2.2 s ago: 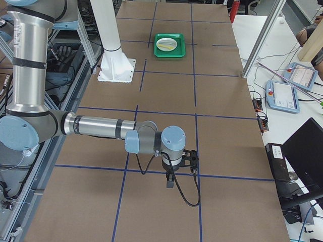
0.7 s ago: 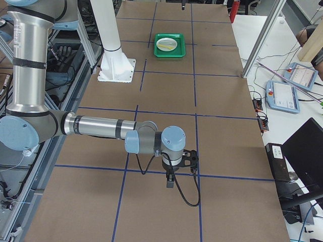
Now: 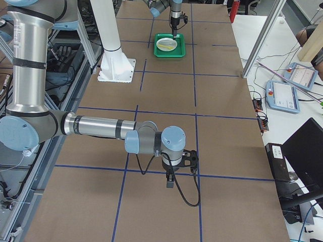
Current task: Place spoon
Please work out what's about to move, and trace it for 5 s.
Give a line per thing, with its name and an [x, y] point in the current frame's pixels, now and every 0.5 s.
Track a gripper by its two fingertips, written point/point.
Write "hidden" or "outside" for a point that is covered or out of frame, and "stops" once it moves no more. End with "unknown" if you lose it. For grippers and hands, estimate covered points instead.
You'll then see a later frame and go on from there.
right gripper: [175, 39]/[175, 37] [172, 42]/[172, 40] [169, 44]/[169, 42] [167, 47]/[167, 45] [166, 48]/[166, 46] stops

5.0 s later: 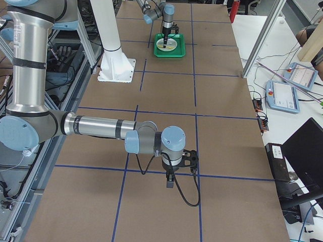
right gripper: [165, 48]/[165, 47] [165, 46]/[165, 45] [165, 44]/[165, 43] [165, 44]/[165, 43] [165, 48]/[165, 46] [165, 51]/[165, 50] [168, 48]/[168, 47] [173, 36]/[173, 35] [179, 25]/[179, 23] outside outside

